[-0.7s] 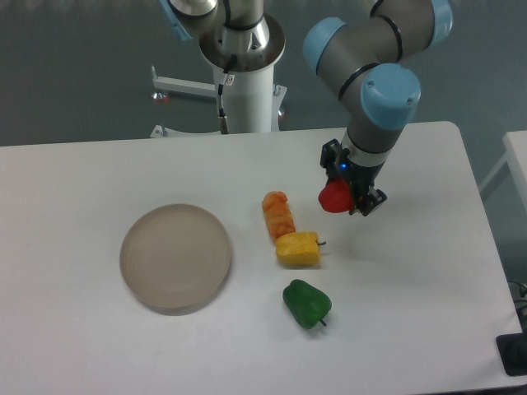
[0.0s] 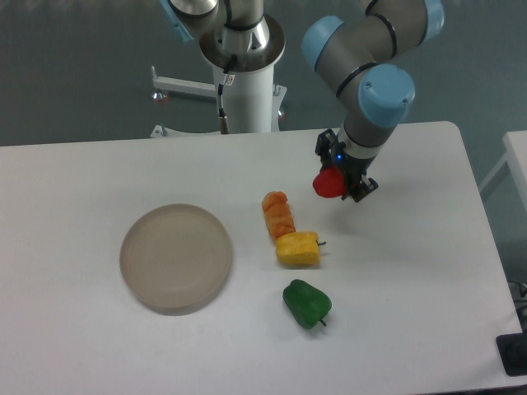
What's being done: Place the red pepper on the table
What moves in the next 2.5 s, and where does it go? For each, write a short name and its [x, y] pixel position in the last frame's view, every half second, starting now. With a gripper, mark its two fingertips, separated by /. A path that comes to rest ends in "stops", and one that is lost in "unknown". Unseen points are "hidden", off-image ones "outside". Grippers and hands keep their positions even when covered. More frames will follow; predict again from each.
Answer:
red pepper: [330, 183] [315, 164] stops
gripper: [340, 190]/[331, 179] [322, 170]/[315, 159] [323, 177]/[304, 148] [342, 181]/[318, 151] [366, 187]/[336, 155] [368, 214]/[340, 179]

